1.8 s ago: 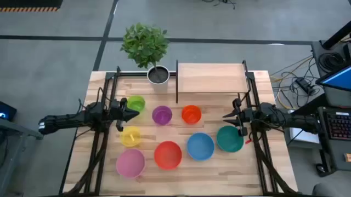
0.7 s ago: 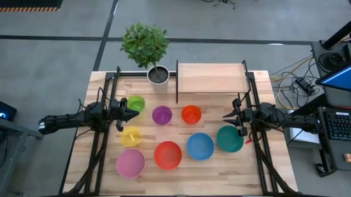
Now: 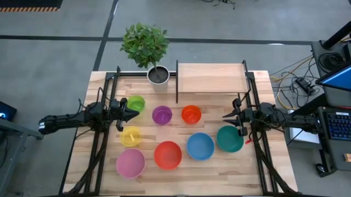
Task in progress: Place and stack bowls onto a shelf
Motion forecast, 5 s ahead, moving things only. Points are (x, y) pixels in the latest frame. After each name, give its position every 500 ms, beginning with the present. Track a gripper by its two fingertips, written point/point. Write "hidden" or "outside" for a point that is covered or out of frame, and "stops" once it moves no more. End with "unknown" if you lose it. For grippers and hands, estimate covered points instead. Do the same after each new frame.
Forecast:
robot's left gripper: (140, 113)/(140, 113) (140, 113)/(140, 113) (139, 112)/(139, 112) (126, 102)/(126, 102) (125, 101)/(125, 101) (131, 100)/(131, 100) (142, 101)/(142, 101) (145, 103)/(145, 103) stops
robot's right gripper: (221, 121)/(221, 119) (221, 121)/(221, 119) (222, 120)/(221, 118) (227, 112)/(226, 110) (216, 108)/(216, 106) (212, 108)/(213, 107) (204, 107)/(205, 105) (190, 106)/(191, 104) (173, 110)/(174, 108) (167, 118)/(166, 115) (182, 124)/(183, 118)

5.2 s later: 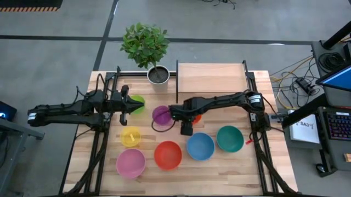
small orange bowl: (191, 114) (191, 114) (190, 112) (184, 109) (190, 99) (216, 76) (228, 69) (231, 71) stops
robot's right gripper: (185, 124)/(185, 119) (186, 123)/(187, 120) (187, 121)/(187, 121) (183, 124)/(183, 124) (191, 103)/(191, 103) (217, 78)/(217, 78) (225, 76)/(225, 76) (225, 77)/(225, 76) (223, 76)/(225, 73) (207, 100)/(208, 97) (197, 125)/(197, 121)

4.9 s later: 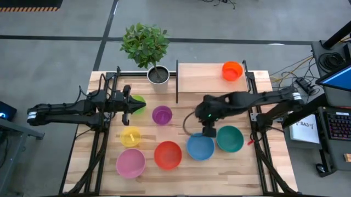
blue bowl: (200, 146) (200, 146) (200, 146) (200, 146) (200, 146) (199, 146) (189, 119) (198, 86) (201, 73) stops
robot's right gripper: (199, 122)/(199, 119) (194, 136)/(194, 132) (193, 134)/(193, 134) (194, 137)/(193, 130) (195, 137)/(194, 133) (196, 132)/(196, 132) (189, 104)/(189, 104) (205, 68)/(205, 68) (206, 67)/(206, 67) (204, 67)/(205, 65) (203, 60)/(205, 57)

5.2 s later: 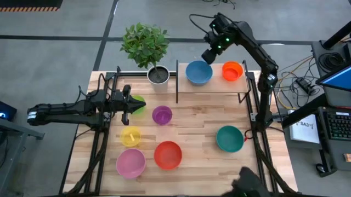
small lime green bowl: (135, 105) (135, 105) (135, 105) (135, 105) hidden (135, 105) hidden hidden (140, 106) (162, 109) (180, 114)
robot's left gripper: (146, 103)/(146, 103) (146, 103)/(146, 103) (152, 107)/(152, 107) (148, 111)/(148, 111) (141, 112)/(142, 113) (139, 109)/(142, 112) (141, 109)/(143, 111) (142, 110)/(142, 111) (144, 114)/(144, 114) (164, 119)/(164, 119) (186, 117)/(186, 117)
robot's right gripper: (205, 59)/(207, 56) (203, 80)/(203, 77) (207, 108)/(207, 106) (207, 117)/(206, 115) (206, 117)/(206, 115) (206, 117)/(206, 115) (206, 117)/(206, 115) (206, 117)/(206, 115) (209, 125)/(209, 123) (208, 126)/(208, 124) (215, 131)/(215, 129)

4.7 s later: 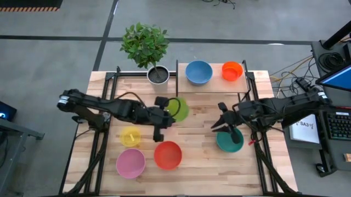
small lime green bowl: (177, 109) (183, 118) (188, 126) (190, 136) (191, 137) (192, 138) (196, 131) (207, 105) (217, 83) (223, 78) (230, 73)
robot's left gripper: (176, 119)/(176, 119) (185, 131)/(185, 131) (185, 135)/(185, 135) (185, 144)/(185, 144) (186, 148)/(186, 148) (186, 147)/(186, 147) (187, 143)/(185, 147) (182, 126)/(178, 135) (175, 113)/(173, 123) (168, 108)/(168, 118) (166, 110)/(167, 119)
robot's right gripper: (212, 132)/(212, 130) (215, 128)/(214, 125) (209, 133)/(207, 125) (203, 147)/(199, 140) (200, 145)/(196, 139) (198, 146)/(197, 145) (197, 145)/(197, 145) (201, 126)/(201, 126) (219, 84)/(219, 84) (229, 73)/(229, 73) (226, 75)/(226, 74)

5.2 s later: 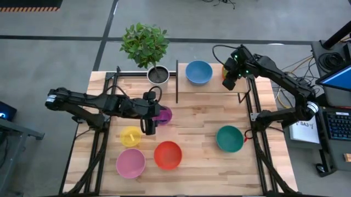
teal bowl: (230, 139) (230, 139) (230, 139) (230, 139) (230, 139) (230, 139) (230, 139) (230, 139) (225, 137) (204, 127) (194, 93)
robot's left gripper: (166, 110)/(167, 119) (167, 112)/(168, 121) (168, 118)/(169, 127) (168, 122)/(168, 131) (167, 122)/(168, 130) (167, 122)/(167, 130) (166, 122)/(166, 130) (165, 116)/(166, 124) (159, 105)/(161, 114) (152, 101)/(155, 110) (152, 101)/(155, 110)
robot's right gripper: (225, 76)/(226, 74) (221, 82)/(223, 79) (222, 97)/(222, 96) (218, 104)/(218, 103) (215, 124)/(216, 123) (221, 135)/(222, 134) (217, 145)/(220, 141) (216, 146)/(219, 143) (217, 145)/(217, 145) (201, 145)/(201, 145) (194, 103)/(194, 103)

